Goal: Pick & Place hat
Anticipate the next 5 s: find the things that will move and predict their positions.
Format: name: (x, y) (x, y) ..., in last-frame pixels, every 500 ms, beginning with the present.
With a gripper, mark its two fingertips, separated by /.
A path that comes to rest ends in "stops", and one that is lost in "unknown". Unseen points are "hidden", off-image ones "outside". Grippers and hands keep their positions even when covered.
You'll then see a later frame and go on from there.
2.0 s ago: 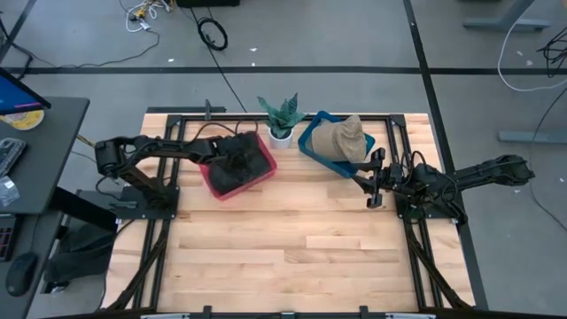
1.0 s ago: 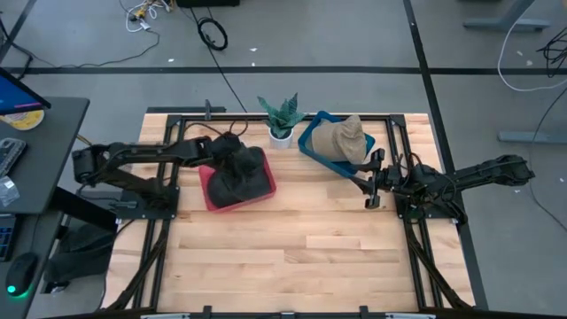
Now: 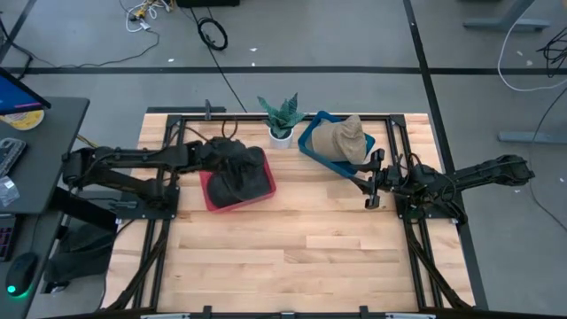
robot's left gripper: (257, 166)/(258, 169) (263, 181)/(263, 185) (253, 187)/(253, 191) (235, 189)/(235, 194) (233, 204)/(232, 209) (243, 187)/(243, 191) (228, 182)/(227, 186) (219, 181)/(219, 185) stops
robot's right gripper: (347, 176)/(349, 166) (345, 178)/(347, 168) (344, 183)/(345, 173) (349, 192)/(348, 182) stops

